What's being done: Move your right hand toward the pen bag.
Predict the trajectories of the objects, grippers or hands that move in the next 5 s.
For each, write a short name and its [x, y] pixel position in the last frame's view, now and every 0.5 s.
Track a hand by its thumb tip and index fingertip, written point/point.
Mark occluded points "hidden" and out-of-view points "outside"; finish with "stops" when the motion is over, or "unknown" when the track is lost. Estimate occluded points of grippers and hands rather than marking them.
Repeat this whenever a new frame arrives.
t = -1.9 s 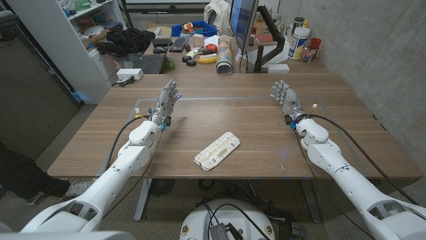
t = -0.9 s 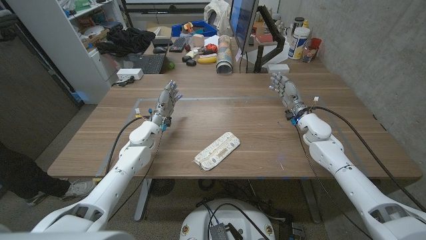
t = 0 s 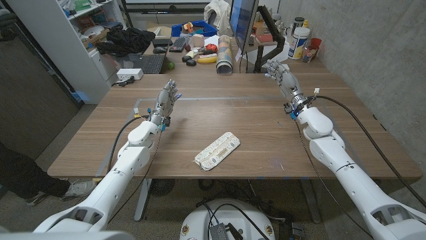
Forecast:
right robot hand: [266, 75]/[272, 61] [264, 69]/[270, 55] [263, 65]/[266, 52] [261, 64]/[262, 51] [258, 63]/[257, 51] [255, 63]/[252, 51] [251, 65]/[246, 56] [245, 68]/[239, 61] [241, 73]/[235, 67] [237, 77]/[232, 71] [234, 82]/[230, 77]

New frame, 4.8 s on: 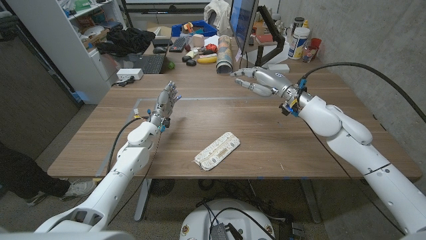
right robot hand: [235, 81]/[230, 75] [232, 84]/[229, 79] [230, 87]/[227, 82] [228, 90]/[225, 85] [227, 93]/[224, 89] [225, 96]/[223, 92] [224, 100]/[221, 96] [223, 104]/[220, 101] [222, 108]/[219, 105] [221, 111]/[218, 107] [220, 113]/[217, 110]

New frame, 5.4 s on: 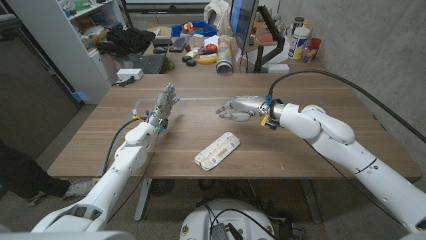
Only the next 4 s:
right robot hand: [220, 115]/[216, 113] [219, 119]/[215, 116] [218, 122]/[214, 119] [217, 124]/[213, 122] [216, 127]/[213, 124] [215, 129]/[212, 127] [215, 130]/[211, 128] stops

